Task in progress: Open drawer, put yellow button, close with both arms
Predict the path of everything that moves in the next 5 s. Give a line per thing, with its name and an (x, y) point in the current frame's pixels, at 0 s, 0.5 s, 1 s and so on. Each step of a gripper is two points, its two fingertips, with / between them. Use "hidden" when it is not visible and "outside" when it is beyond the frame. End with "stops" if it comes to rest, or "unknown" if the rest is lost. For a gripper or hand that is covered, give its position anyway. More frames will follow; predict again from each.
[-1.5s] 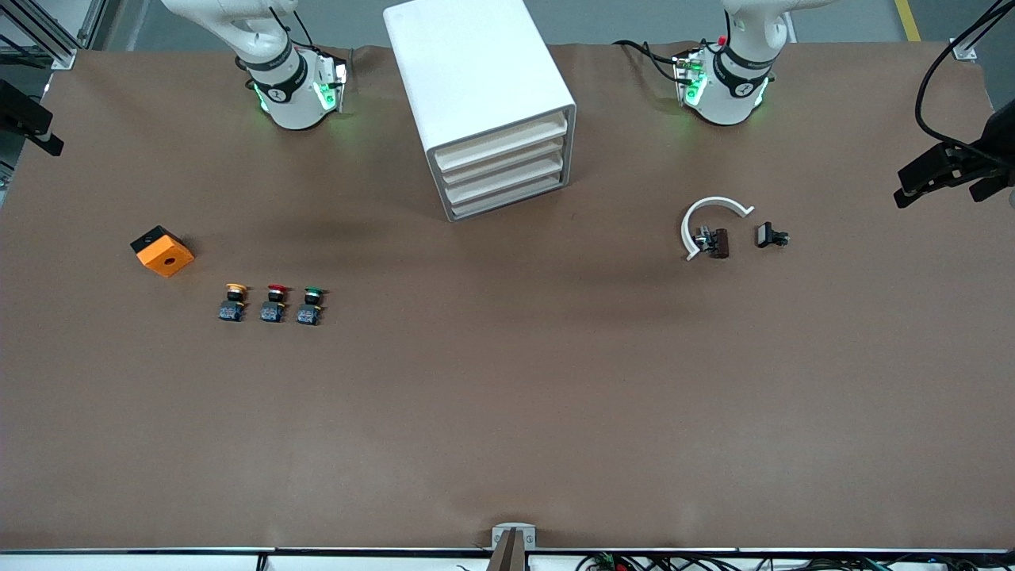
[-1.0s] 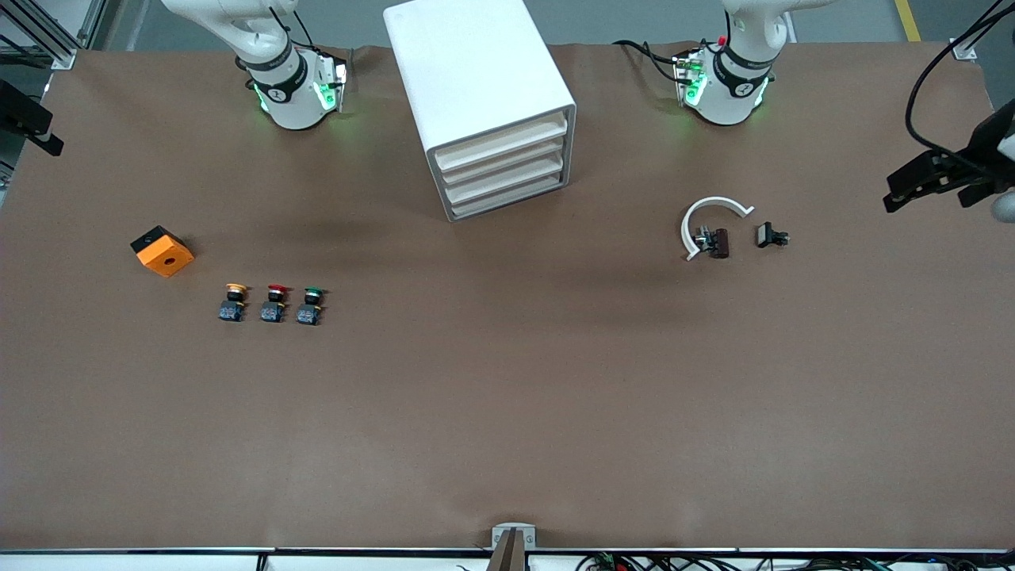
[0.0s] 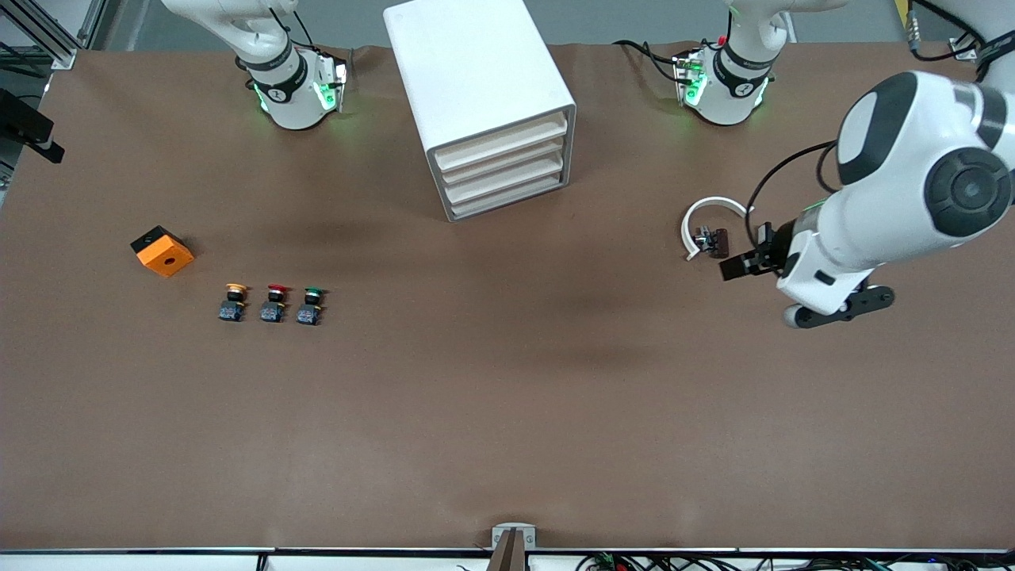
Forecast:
robot's left gripper: (728, 272)/(781, 258) (661, 290)/(702, 260) (625, 290)/(650, 245) (609, 266)/(617, 216) (587, 258)/(587, 212) (554, 222)/(554, 182) (531, 202)/(531, 166) (525, 175)/(527, 150) (520, 170)/(522, 149) (509, 166)/(510, 146) (497, 148)/(498, 141)
robot's right gripper: outside/(59, 158) (5, 178)/(72, 180) (60, 235)/(119, 237) (66, 247)/(123, 248) (95, 278)/(145, 282) (137, 298)/(183, 303) (174, 314)/(216, 318) (189, 315)/(229, 320) (199, 306)/(238, 311) (203, 304)/(241, 309) (219, 306)/(246, 310)

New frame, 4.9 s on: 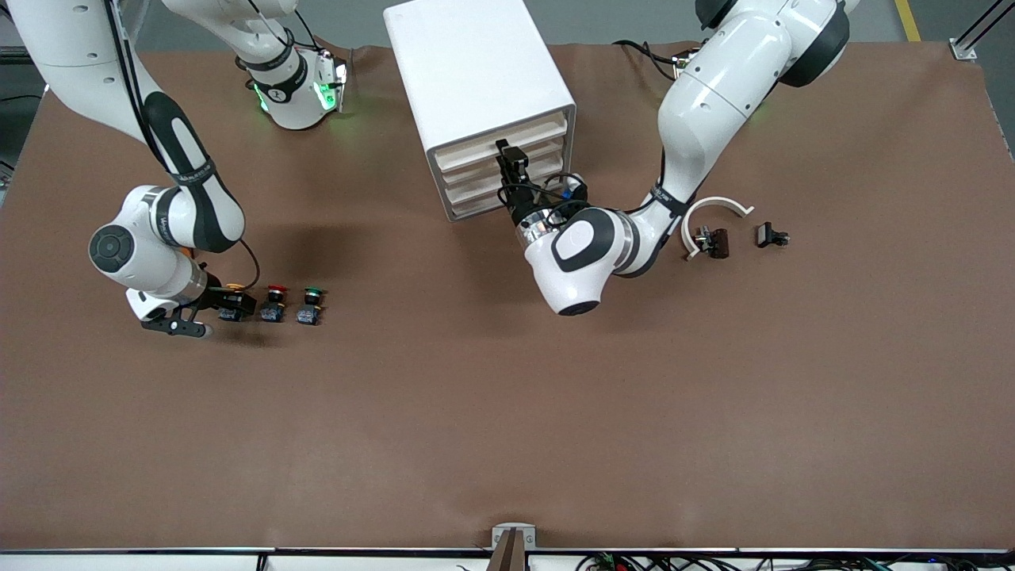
yellow push button: (233, 303) (228, 300) (223, 297) (238, 285) (319, 245) (430, 192) (491, 176) (514, 186) (518, 193) stops
white drawer: (485, 95) (492, 112) (499, 129) (504, 145) (508, 157) stops
robot's left gripper: (498, 151)/(499, 140) (502, 154)/(502, 150) (516, 184)/(516, 179) (518, 197)/(517, 192) (525, 232)/(523, 213) (565, 291)/(561, 253) (622, 334)/(622, 285) (653, 361)/(655, 306) (674, 367)/(679, 311) (626, 344)/(658, 304) (576, 330)/(616, 300)
robot's right gripper: (215, 305)/(248, 310) (225, 307)/(241, 309) (213, 304)/(230, 306) (220, 294)/(238, 299) (314, 244)/(331, 254) (423, 192)/(438, 206) (488, 170)/(500, 185) (504, 180)/(515, 196) (489, 174)/(518, 210) (389, 221)/(429, 253) (269, 273)/(317, 293)

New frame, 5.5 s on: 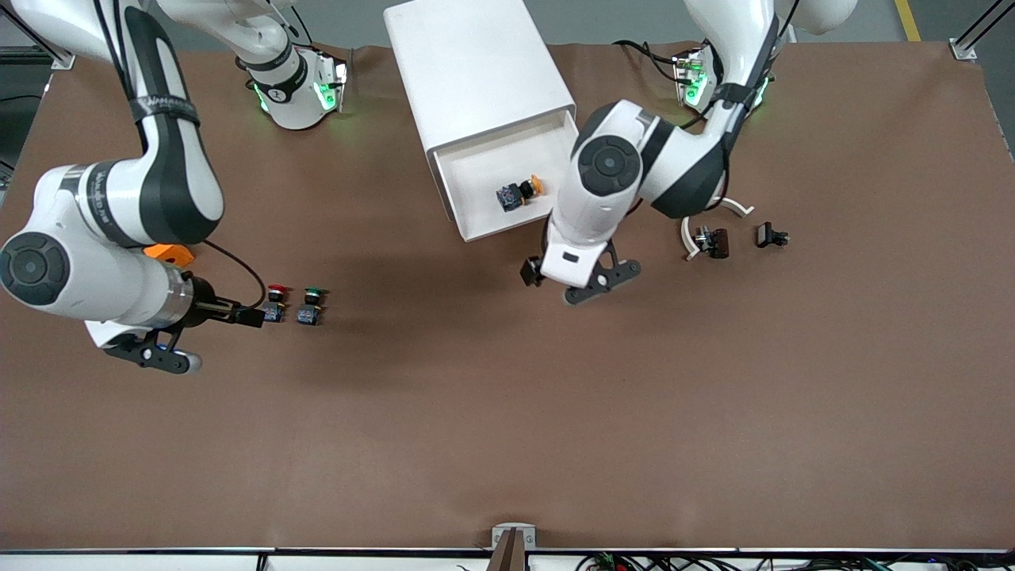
white drawer: (511, 165) (511, 165) (504, 146) (495, 121) (489, 106) (485, 95) stops
robot's left gripper: (536, 280)/(578, 261) (520, 241)/(564, 227) (511, 218)/(555, 207) (496, 190)/(539, 180) (488, 172)/(531, 161) (485, 160)/(527, 149) (487, 170)/(529, 158) (534, 248)/(579, 229) (633, 314)/(681, 293) (761, 327)/(815, 308) (811, 276)/(872, 263)
robot's right gripper: (210, 306)/(258, 319) (168, 316)/(217, 320) (113, 303)/(167, 305) (91, 303)/(148, 305) (55, 249)/(118, 254) (19, 218)/(84, 220) (8, 207)/(73, 207) (19, 200)/(84, 200) (20, 195)/(87, 193) (21, 193)/(89, 191) (21, 187)/(88, 184)

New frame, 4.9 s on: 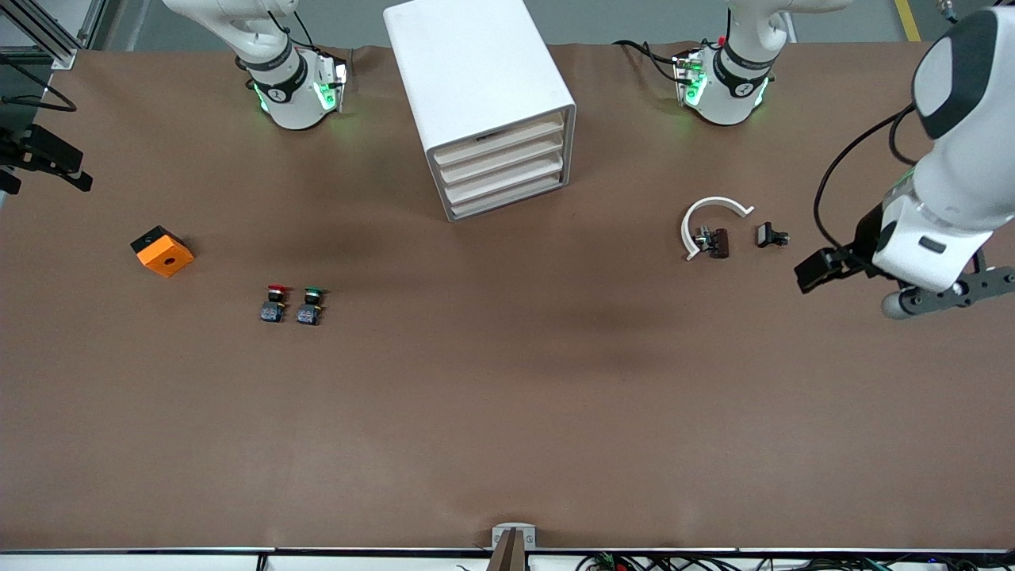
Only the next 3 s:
robot's left gripper: (803, 287)/(863, 273) (847, 190)/(913, 186) (858, 152)/(925, 145) (873, 152)/(939, 142) (865, 168)/(931, 159) (865, 185)/(932, 177) unknown

